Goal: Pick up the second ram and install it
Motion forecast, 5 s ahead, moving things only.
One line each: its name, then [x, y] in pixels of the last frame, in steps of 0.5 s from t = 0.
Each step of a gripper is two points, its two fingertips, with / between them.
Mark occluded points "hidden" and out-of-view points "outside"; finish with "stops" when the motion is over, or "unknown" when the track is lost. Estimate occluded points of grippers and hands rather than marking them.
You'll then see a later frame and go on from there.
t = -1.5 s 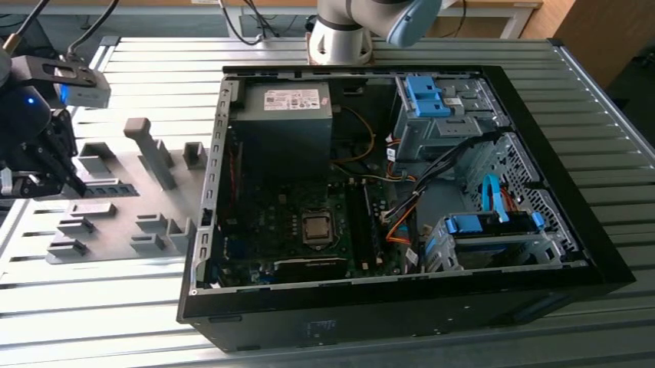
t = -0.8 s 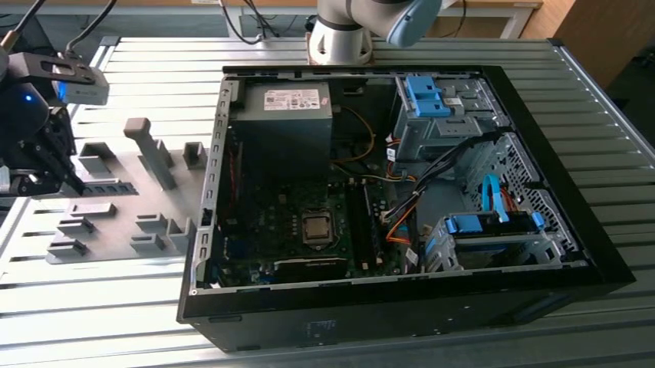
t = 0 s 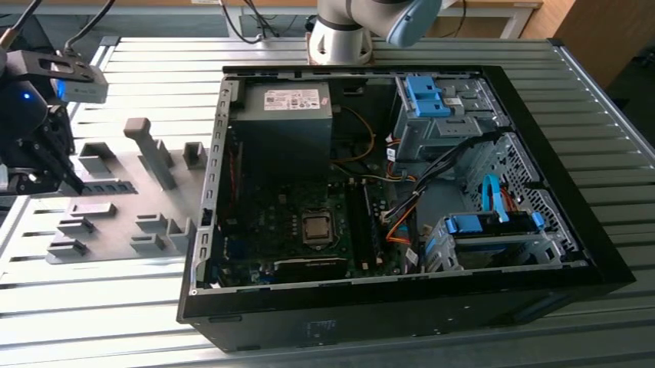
blue RAM stick: [82, 189] [81, 188] [80, 187] [79, 186] [77, 185] [77, 184] [76, 183] [75, 182] [73, 180] [70, 177] [64, 173]
gripper: [77, 192]/[76, 195] [76, 191]/[75, 194] [76, 190]/[74, 193] [74, 189]/[73, 192] [73, 188]/[72, 191] [72, 187]/[71, 189] [71, 185]/[70, 188] [70, 184]/[69, 187] [69, 183]/[68, 186] [66, 180]/[64, 183] [61, 175]/[60, 178]

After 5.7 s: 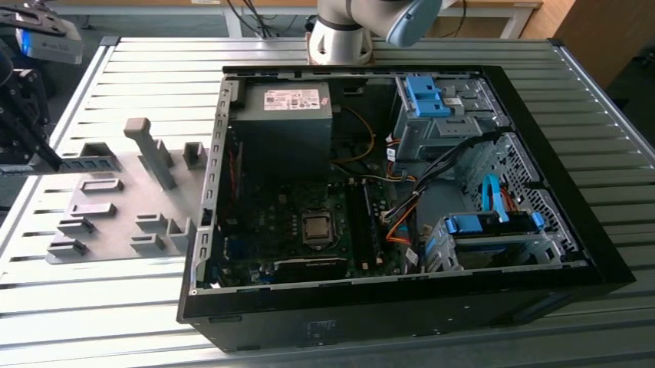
blue RAM stick: [57, 166] [52, 161] [47, 157] [43, 153] [40, 149] [37, 145] [33, 141] [30, 137] [26, 134] [22, 129] [16, 117]
gripper: [56, 169]/[54, 172] [51, 165]/[50, 168] [47, 161]/[46, 164] [44, 157]/[42, 160] [41, 154]/[39, 157] [37, 150]/[36, 153] [33, 146]/[31, 149] [29, 142]/[28, 145] [26, 139]/[25, 142] [22, 135]/[21, 138] [15, 127]/[14, 130]

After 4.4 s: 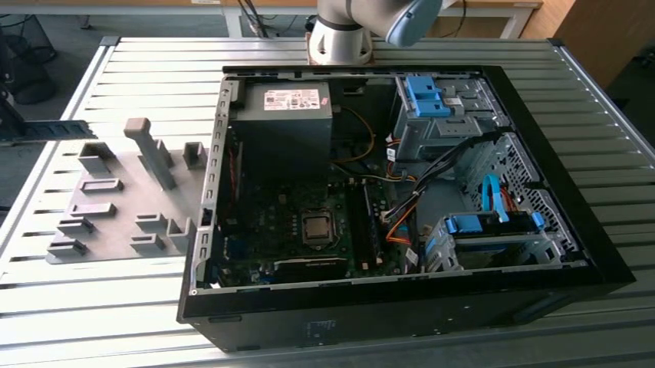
blue RAM stick: [24, 131] [18, 119] [12, 108] [6, 96] [0, 85] [0, 82] [0, 79] [0, 75] [3, 74] [9, 74] [16, 74]
gripper: [23, 136]/[22, 139] [17, 129]/[15, 132] [8, 119]/[6, 122] outside outside outside outside outside outside outside [2, 82]/[0, 85]

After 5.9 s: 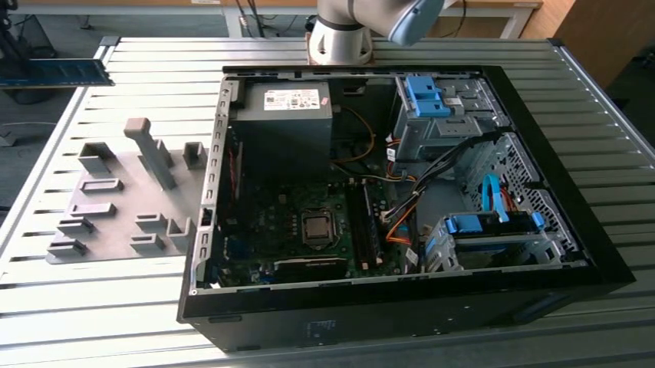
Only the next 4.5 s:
blue RAM stick: [28, 74] [46, 74] [62, 74] [82, 74] [103, 73] [126, 73] [150, 73] [169, 73] [184, 73] [195, 73]
gripper: [30, 82]/[29, 85] [48, 82]/[46, 85] [66, 82]/[64, 85] [84, 82]/[83, 85] [106, 82]/[104, 85] [128, 82]/[127, 85] [151, 82]/[150, 85] [169, 82]/[169, 85] [183, 82]/[182, 85] [197, 82]/[196, 85]

